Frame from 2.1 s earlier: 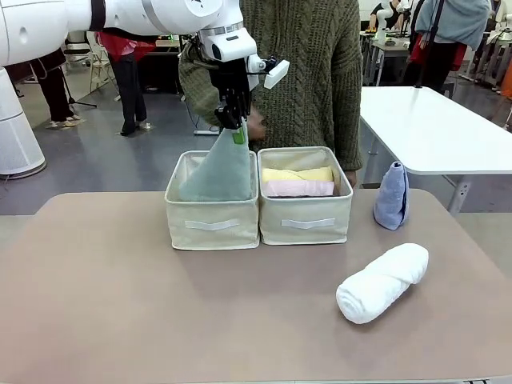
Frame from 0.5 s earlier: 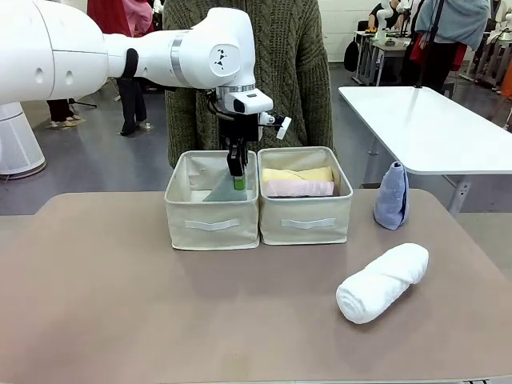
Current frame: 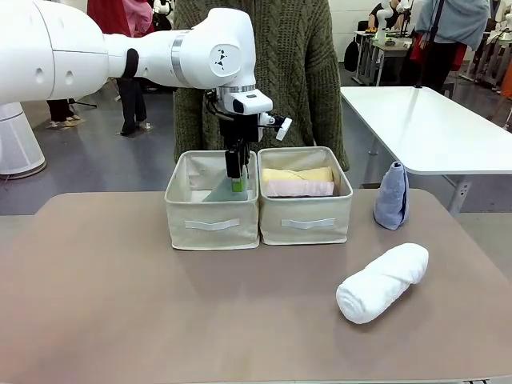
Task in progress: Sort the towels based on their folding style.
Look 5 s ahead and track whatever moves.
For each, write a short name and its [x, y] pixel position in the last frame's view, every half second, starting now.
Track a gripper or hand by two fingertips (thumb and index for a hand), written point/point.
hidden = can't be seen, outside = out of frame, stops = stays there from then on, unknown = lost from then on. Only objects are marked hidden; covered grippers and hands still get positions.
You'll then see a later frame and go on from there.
white rolled towel: [382, 282] [382, 282] [382, 282] [382, 282] [382, 282] [382, 282] [382, 282] [381, 282] [380, 282] [372, 238] [365, 194]
hand on the right: outside outside outside [326, 110]/[328, 122] [332, 149]/[347, 166] [340, 191]/[370, 215] [346, 221]/[378, 247] [351, 247]/[382, 274] [357, 274]/[386, 301] [350, 227]/[376, 253] [344, 181]/[365, 206]
robot's left gripper: [238, 190]/[245, 175] [237, 189]/[245, 174] [229, 169]/[242, 155] [125, 101]/[145, 79] [53, 145]/[74, 121] [53, 140]/[74, 115] outside/[20, 78] outside outside stops
robot's right gripper: outside outside outside outside outside outside outside outside outside outside/[505, 126] [480, 163]/[465, 170]

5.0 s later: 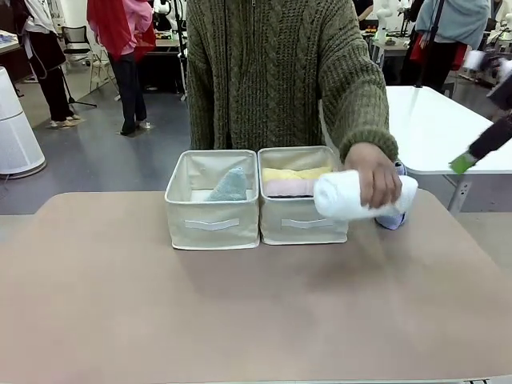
white rolled towel: [365, 194] [341, 139] [312, 149] [305, 166] [300, 180] [299, 188] [301, 196] [301, 197] [302, 200] [302, 209] [302, 212]
hand on the left: outside outside [222, 161]/[214, 173] [274, 122]/[277, 134] [277, 133]/[281, 148] [275, 139]/[280, 151] [274, 142]/[279, 152] [274, 145]/[279, 155] [273, 148]/[279, 159] stops
hand on the right: [344, 181]/[365, 206] [338, 130]/[331, 142] [314, 133]/[304, 146] [304, 150]/[297, 162] [297, 169]/[293, 185] [291, 176]/[293, 197] [286, 181]/[292, 206] [287, 181]/[291, 205] [279, 182]/[286, 206] [268, 195]/[279, 215] [267, 197]/[279, 218]
robot's right gripper: [480, 163]/[465, 170] outside outside outside [496, 159]/[474, 163] [501, 159]/[479, 163] [447, 162]/[414, 162] [433, 160]/[396, 161] [434, 160]/[395, 161] [420, 170]/[382, 166] [417, 169]/[380, 165]

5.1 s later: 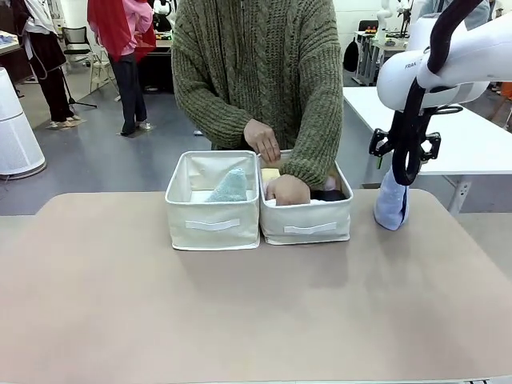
blue triangle-folded towel: [392, 198] [392, 198] [392, 199] [391, 199] [422, 174] [432, 159] [411, 148] [330, 128] [255, 122] [236, 128] [235, 130]
hand on the left: [274, 149]/[280, 159] [276, 147]/[282, 158] [271, 139]/[276, 148] [266, 131]/[270, 138] outside outside outside outside outside outside outside
hand on the right: [267, 197]/[279, 218] [266, 195]/[277, 214] [291, 147]/[296, 162] [316, 99]/[316, 109] outside outside outside outside outside [346, 187]/[350, 195] [346, 187]/[350, 195]
robot's right gripper: [416, 171]/[380, 167] [397, 176]/[397, 176] [396, 177]/[393, 177] [397, 178]/[394, 178] [429, 146]/[423, 148] [449, 117]/[441, 119] [443, 114]/[435, 117] [325, 88]/[321, 92] [253, 91]/[251, 94] [243, 96]/[241, 100] [241, 96]/[239, 100]

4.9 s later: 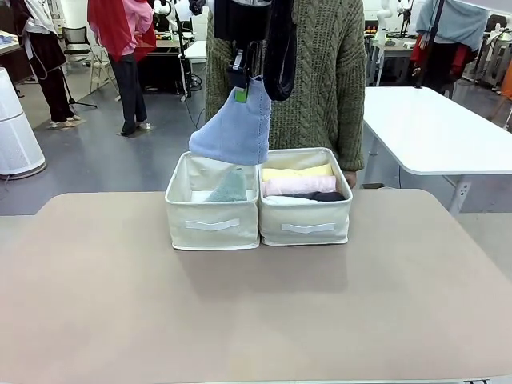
blue triangle-folded towel: [236, 128] [232, 136] [227, 143] [223, 151] [224, 160] [225, 169] [226, 177] [223, 184] [222, 189] stops
robot's right gripper: [242, 97]/[240, 100] [243, 90]/[242, 94] [235, 110]/[234, 112] [234, 125]/[233, 128] [232, 142]/[231, 144] [238, 155]/[238, 157] [237, 156]/[237, 158] [232, 164]/[232, 166] [230, 171]/[230, 173] [228, 171]/[228, 177] [225, 164]/[225, 176]

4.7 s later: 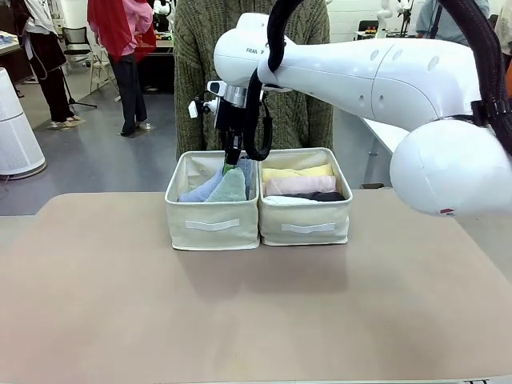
robot's right gripper: [227, 169]/[227, 176] [225, 164]/[224, 177] [225, 164]/[225, 177] [225, 162]/[225, 176] [228, 146]/[223, 159] [289, 113]/[275, 126] [386, 156]/[377, 176] [388, 155]/[381, 173] [394, 156]/[387, 174] stops

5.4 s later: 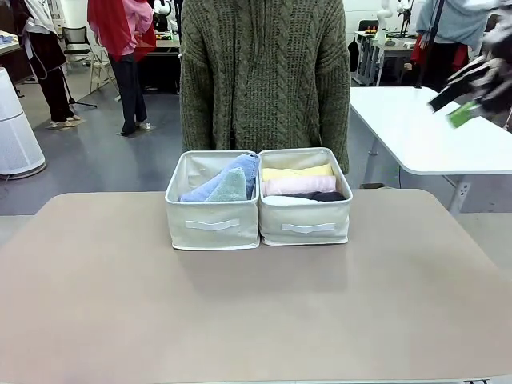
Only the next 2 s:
robot's right gripper: [433, 108]/[450, 123] outside outside stops

